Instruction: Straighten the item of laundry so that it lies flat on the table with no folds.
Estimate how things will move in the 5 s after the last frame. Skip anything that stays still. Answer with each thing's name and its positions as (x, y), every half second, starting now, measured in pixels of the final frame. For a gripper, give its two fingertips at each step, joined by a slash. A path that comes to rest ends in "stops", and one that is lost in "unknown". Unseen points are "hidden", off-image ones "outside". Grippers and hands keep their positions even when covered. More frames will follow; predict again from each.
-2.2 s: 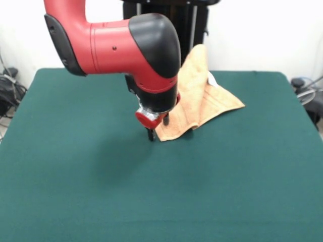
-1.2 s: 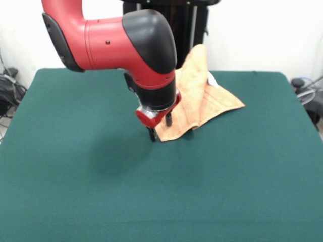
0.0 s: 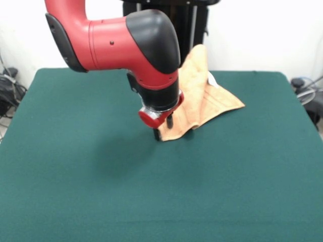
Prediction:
gripper: (172, 126)/(164, 136) (174, 133)/(174, 133) (174, 133)/(174, 133) (174, 133)/(174, 133) (174, 138)/(174, 138) (165, 140)/(165, 140) (157, 144)/(157, 144) (176, 146)/(176, 146) (177, 144)/(177, 144) (181, 134)/(181, 134) (180, 127)/(180, 127)

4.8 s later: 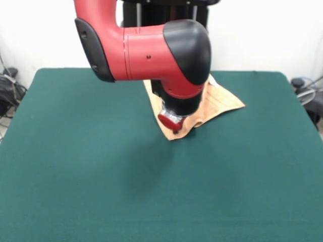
gripper: (181, 129)/(181, 129) (179, 129)/(179, 129) (176, 131)/(176, 131) (172, 128)/(172, 128) (166, 121)/(166, 121) (172, 115)/(172, 115) (177, 120)/(177, 120) (178, 130)/(178, 130) (184, 132)/(184, 132) stops

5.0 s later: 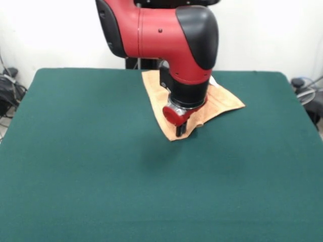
orange towel: (189, 95) (188, 95) (187, 96) (187, 96) (186, 96) (186, 96) (186, 97) (185, 97) (182, 100) (180, 101) (178, 103)
gripper: (184, 133)/(184, 133) (183, 133)/(183, 133) (178, 134)/(178, 134) (174, 136)/(174, 136) (174, 136)/(174, 136) (173, 136)/(173, 136) (173, 137)/(173, 137) (170, 137)/(170, 137) (157, 142)/(157, 142) (154, 143)/(154, 143) (148, 145)/(148, 145)

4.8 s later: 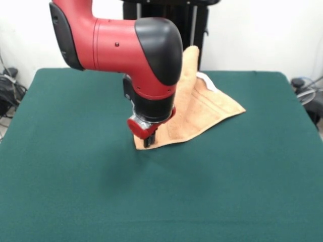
orange towel: (180, 102) (176, 105) (171, 109) (166, 113) (163, 116) (159, 119) (156, 121) (152, 125) (146, 130) (144, 133) (143, 135)
gripper: (152, 144)/(152, 144) (144, 147)/(144, 147) (134, 152)/(134, 152) (125, 157)/(125, 157) (119, 161)/(119, 161) (114, 164)/(114, 164) (109, 168)/(109, 168) (102, 173)/(102, 173) (93, 181)/(93, 181) (88, 185)/(88, 185) (87, 186)/(87, 186)

